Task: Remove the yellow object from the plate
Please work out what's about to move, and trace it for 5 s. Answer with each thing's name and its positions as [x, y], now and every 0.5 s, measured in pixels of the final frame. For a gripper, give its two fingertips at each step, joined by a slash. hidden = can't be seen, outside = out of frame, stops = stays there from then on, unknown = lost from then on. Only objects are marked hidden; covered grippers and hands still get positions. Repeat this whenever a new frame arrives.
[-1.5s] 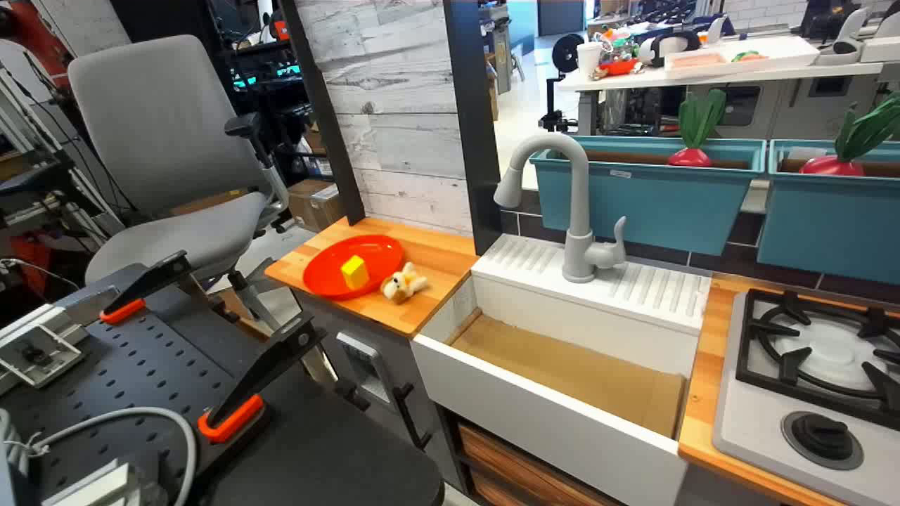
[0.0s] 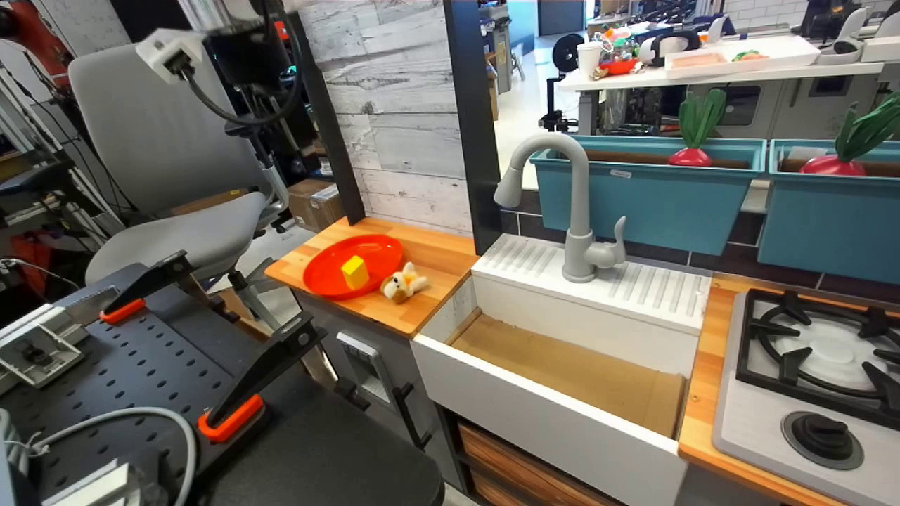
yellow block: [354, 273] [354, 273] [354, 273] [354, 273] [354, 273] [349, 273] [353, 250] [386, 219] [400, 230] [414, 244] [423, 254]
gripper: [314, 170]/[290, 154] [345, 226]/[322, 206] [350, 241]/[328, 221] [360, 272]/[338, 252] [367, 276]/[350, 262] [366, 274]/[358, 267] [371, 251]/[364, 244] [404, 219]/[397, 211] [427, 228]/[420, 219] [440, 250]/[434, 240] [436, 264]/[428, 251]

